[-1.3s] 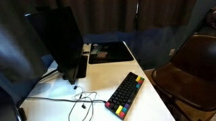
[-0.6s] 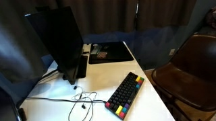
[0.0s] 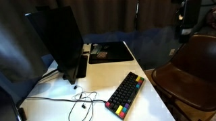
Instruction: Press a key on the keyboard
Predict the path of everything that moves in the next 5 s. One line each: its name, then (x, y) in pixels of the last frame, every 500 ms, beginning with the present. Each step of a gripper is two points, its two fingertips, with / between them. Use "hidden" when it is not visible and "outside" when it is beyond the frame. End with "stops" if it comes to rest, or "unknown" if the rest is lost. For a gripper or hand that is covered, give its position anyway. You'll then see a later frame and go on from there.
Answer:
gripper: (177, 39)/(181, 43) (153, 61)/(153, 69) (145, 65)/(144, 73) (131, 74)/(128, 82) (122, 78)/(121, 82) (120, 81)/(120, 81) (120, 82)/(120, 82) (121, 84)/(121, 84) stops

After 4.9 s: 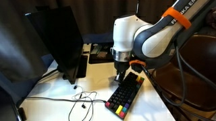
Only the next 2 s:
gripper: (120, 85)/(120, 85) (118, 83)/(118, 83) (116, 76)/(114, 79) (121, 65)/(116, 74) (131, 55)/(126, 64)

